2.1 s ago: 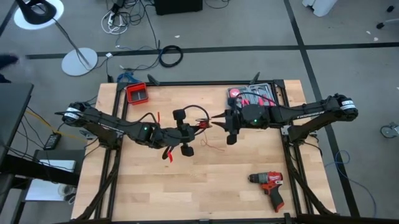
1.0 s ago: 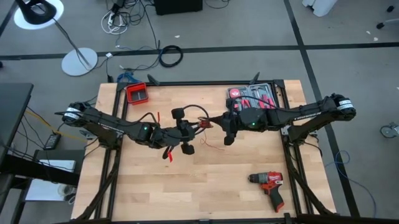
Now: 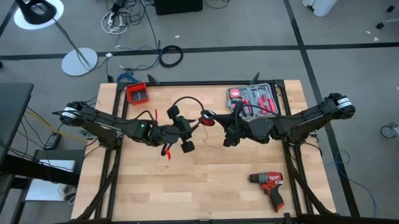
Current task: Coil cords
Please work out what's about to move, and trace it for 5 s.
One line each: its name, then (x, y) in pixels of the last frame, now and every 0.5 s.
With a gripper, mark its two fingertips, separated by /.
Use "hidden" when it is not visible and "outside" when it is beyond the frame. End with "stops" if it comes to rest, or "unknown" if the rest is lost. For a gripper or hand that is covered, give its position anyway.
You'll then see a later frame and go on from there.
spool of red wire: (208, 118) (207, 122) (208, 122) (208, 114) (209, 107) (211, 112) (213, 120) (214, 128) (212, 128) (210, 127) (208, 123)
thin red wire: (208, 139) (208, 140) (206, 139) (208, 137) (210, 135) (213, 139) (216, 145) (219, 150) stops
robot's left gripper: (196, 121)/(198, 126) (196, 119)/(198, 124) (196, 121)/(196, 121) (198, 122)/(198, 122) (206, 132)/(206, 132) (207, 131)/(208, 132) (203, 130)/(204, 134) (203, 128)/(204, 131) (205, 128)/(205, 132) (205, 127)/(205, 128) (202, 124)/(202, 124)
robot's right gripper: (214, 116)/(214, 116) (213, 119)/(213, 119) (214, 119)/(214, 119) (217, 117)/(217, 117) (217, 103)/(217, 103) (218, 108)/(218, 108) (222, 114)/(222, 114) (220, 125)/(220, 125) (217, 125)/(217, 125) (215, 126)/(215, 126) (218, 128)/(219, 122)

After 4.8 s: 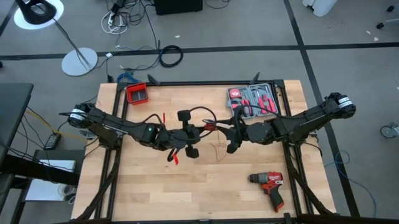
spool of red wire: (210, 126) (204, 120) (207, 122) (209, 127) (209, 131) (209, 130) (210, 124) (212, 116) (211, 119) (211, 121) (213, 113)
thin red wire: (219, 148) (218, 146) (217, 146) (217, 146) (217, 146) (216, 146) (216, 145) (216, 142) (214, 143) (214, 143) (213, 139)
robot's left gripper: (205, 126)/(205, 126) (200, 123)/(200, 123) (203, 124)/(203, 124) (204, 132)/(204, 132) (204, 134)/(204, 134) (204, 133)/(204, 133) (199, 124)/(200, 127) (197, 121)/(198, 125) (199, 120)/(201, 125) (200, 121)/(200, 121) (206, 124)/(206, 124)
robot's right gripper: (216, 127)/(217, 122) (222, 132)/(223, 126) (218, 133)/(219, 128) (215, 128)/(216, 124) (214, 128)/(214, 125) (213, 127)/(213, 127) (216, 121)/(216, 121) (218, 114)/(218, 114) (217, 118)/(217, 118) (216, 119)/(216, 119) (219, 111)/(219, 111)

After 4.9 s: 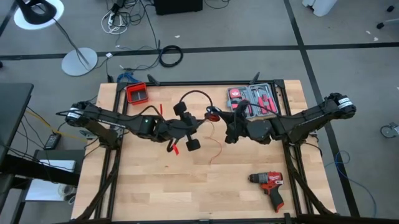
spool of red wire: (213, 114) (211, 108) (215, 114) (218, 106) (216, 101) (213, 106) (213, 114) (212, 122) (210, 125) (209, 125) (203, 118)
thin red wire: (213, 139) (214, 140) (208, 136) (208, 136) (211, 138) (213, 140) (212, 143) (211, 147) (209, 148) (209, 147) (207, 146)
robot's left gripper: (204, 122)/(204, 122) (211, 131)/(211, 131) (196, 120)/(196, 120) (196, 119)/(196, 119) (208, 136)/(208, 136) (208, 134)/(208, 136) (202, 129)/(203, 133) (202, 126)/(203, 129) (203, 125)/(203, 129) (204, 125)/(204, 126) (199, 121)/(199, 122)
robot's right gripper: (219, 113)/(219, 113) (218, 107)/(218, 107) (222, 113)/(222, 113) (224, 106)/(224, 106) (221, 99)/(221, 99) (223, 105)/(223, 105) (225, 114)/(225, 114) (220, 122)/(220, 122) (215, 123)/(215, 123) (214, 123)/(214, 122) (217, 124)/(218, 120)

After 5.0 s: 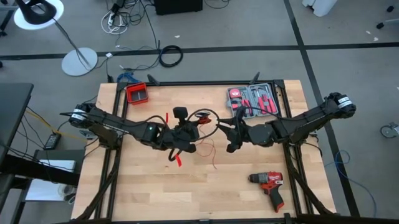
spool of red wire: (203, 118) (204, 116) (204, 114) (205, 111) (205, 111) (205, 111) (204, 114) (208, 115) (214, 121) (218, 131) (215, 139)
thin red wire: (207, 146) (207, 145) (208, 144) (208, 144) (208, 143) (208, 142) (212, 139) (215, 137) (214, 139) (214, 136) (213, 134)
robot's left gripper: (199, 121)/(199, 122) (200, 117)/(200, 117) (201, 116)/(201, 116) (201, 116)/(201, 116) (201, 115)/(201, 115) (201, 115)/(201, 115) (199, 117)/(199, 117) (201, 118)/(201, 118) (211, 124)/(211, 124) (213, 134)/(213, 134) (211, 149)/(211, 149)
robot's right gripper: (217, 124)/(218, 120) (213, 133)/(214, 129) (210, 136)/(209, 132) (205, 139)/(205, 135) (204, 138)/(203, 134) (203, 132)/(203, 132) (213, 123)/(213, 123) (230, 112)/(230, 112) (213, 126)/(213, 126) (216, 122)/(216, 122) (219, 116)/(219, 116)

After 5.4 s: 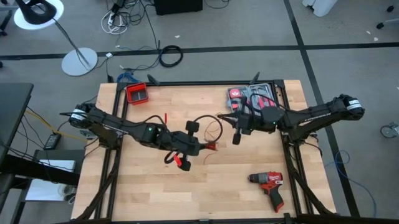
spool of red wire: (211, 146) (206, 138) (202, 136) (209, 143) (214, 153) (209, 149) (209, 141) (210, 135) (211, 134) (211, 133) (213, 128)
thin red wire: (211, 134) (212, 135) (215, 136) (218, 134) (218, 129) (219, 136) stops
robot's left gripper: (205, 146)/(205, 146) (204, 141)/(204, 141) (195, 139)/(195, 139) (207, 142)/(207, 142) (208, 154)/(208, 154) (203, 151)/(203, 151) (202, 142)/(202, 142) (204, 136)/(204, 136) (205, 136)/(205, 136) (205, 134)/(205, 135) (204, 127)/(205, 132)
robot's right gripper: (218, 116)/(218, 116) (217, 126)/(217, 126) (233, 130)/(233, 130) (229, 121)/(229, 121) (222, 99)/(222, 99) (229, 117)/(229, 114) (230, 132)/(230, 128) (219, 134)/(220, 130) (215, 135)/(215, 132) (215, 131)/(215, 131) (218, 127)/(218, 127)

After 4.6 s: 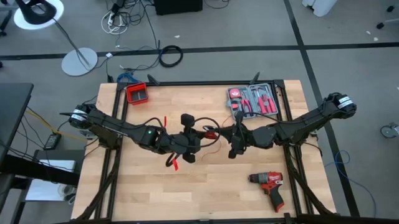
spool of red wire: (211, 133) (214, 127) (216, 122) (217, 122) (217, 122) (217, 122) (217, 115) (218, 115) (219, 118) (218, 109) (218, 110)
robot's left gripper: (205, 131)/(205, 133) (204, 126)/(204, 132) (201, 124)/(203, 130) (202, 119)/(205, 124) (204, 122)/(206, 127) (205, 123)/(205, 123) (210, 128)/(210, 128) (212, 130)/(212, 130) (194, 120)/(194, 120) (201, 128)/(201, 128) (207, 137)/(207, 137)
robot's right gripper: (215, 130)/(215, 130) (220, 125)/(220, 125) (222, 121)/(222, 121) (223, 121)/(223, 121) (223, 121)/(223, 121) (223, 121)/(223, 121) (224, 115)/(224, 115) (223, 116)/(223, 116) (225, 117)/(225, 117) (224, 109)/(224, 109) (224, 107)/(224, 107)

